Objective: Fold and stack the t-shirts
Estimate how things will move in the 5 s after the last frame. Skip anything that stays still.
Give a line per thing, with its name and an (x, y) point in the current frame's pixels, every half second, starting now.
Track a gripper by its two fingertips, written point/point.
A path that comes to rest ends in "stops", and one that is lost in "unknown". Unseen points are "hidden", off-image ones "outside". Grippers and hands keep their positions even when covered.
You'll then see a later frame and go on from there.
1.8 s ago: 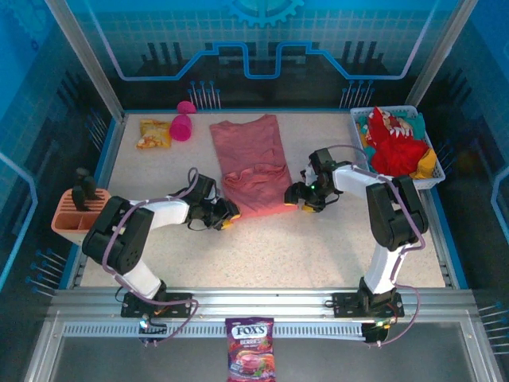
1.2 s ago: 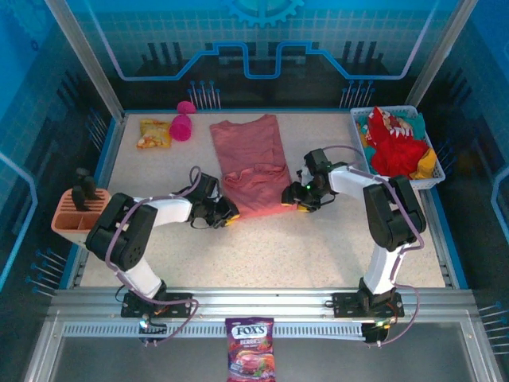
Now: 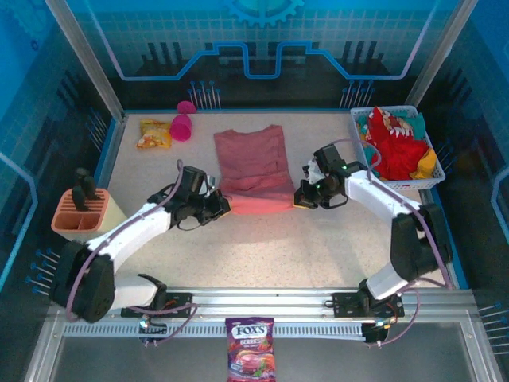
coral pink t-shirt: (254, 171) (254, 189) (256, 195) (255, 183) (256, 181) (256, 180) (255, 180) (255, 180) (255, 180) (254, 175) (254, 173)
robot's left gripper: (230, 210)/(230, 210) (226, 234)/(227, 234) (229, 236)/(229, 235) (230, 194)/(230, 194) (228, 173)/(228, 172) (225, 170)/(225, 169) (210, 164)/(219, 152) (230, 162)/(237, 153) (238, 166)/(244, 157) (224, 163)/(229, 153) (217, 153)/(224, 142)
robot's right gripper: (295, 205)/(296, 205) (300, 227)/(300, 227) (299, 226)/(300, 226) (290, 188)/(290, 188) (285, 165)/(285, 165) (281, 160)/(282, 161) (266, 146)/(286, 154) (262, 148)/(280, 157) (245, 147)/(258, 160) (250, 141)/(261, 156) (254, 133)/(264, 149)

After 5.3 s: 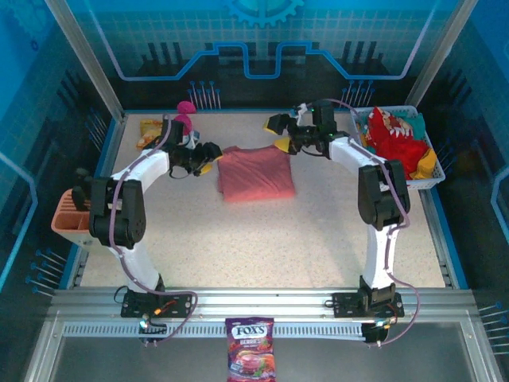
coral pink t-shirt: (254, 173) (254, 173) (257, 172) (260, 172) (254, 174) (226, 180) (194, 186) (173, 186) (157, 182) (152, 178) (150, 178)
robot's left gripper: (211, 166)/(222, 157) (218, 178)/(229, 171) (221, 180)/(231, 174) (230, 178)/(237, 174) (227, 179)/(228, 179) (189, 183)/(190, 183) (157, 184)/(158, 184) (142, 172)/(143, 172) (126, 173)/(127, 174) (121, 163)/(122, 163) (121, 172)/(123, 172)
robot's right gripper: (264, 129)/(274, 143) (280, 161)/(295, 173) (292, 164)/(307, 176) (293, 165)/(308, 177) (294, 169)/(310, 181) (295, 172)/(311, 184) (290, 176)/(305, 186) (286, 178)/(302, 188) (284, 180)/(299, 190) stops

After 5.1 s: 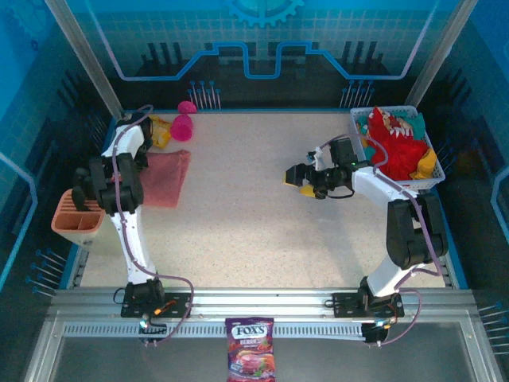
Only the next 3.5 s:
robot's left gripper: (118, 172)/(128, 173) (116, 161)/(139, 163) (141, 146)/(171, 146) (162, 187)/(191, 186) (171, 185)/(198, 187) (169, 182)/(196, 184) (166, 178)/(192, 178) (166, 178)/(192, 178)
robot's right gripper: (284, 182)/(300, 191) (281, 184)/(297, 193) (285, 182)/(304, 188) (318, 175)/(346, 175) (334, 190)/(362, 188) (331, 184)/(359, 181) (330, 179)/(357, 176) (328, 179)/(355, 175)

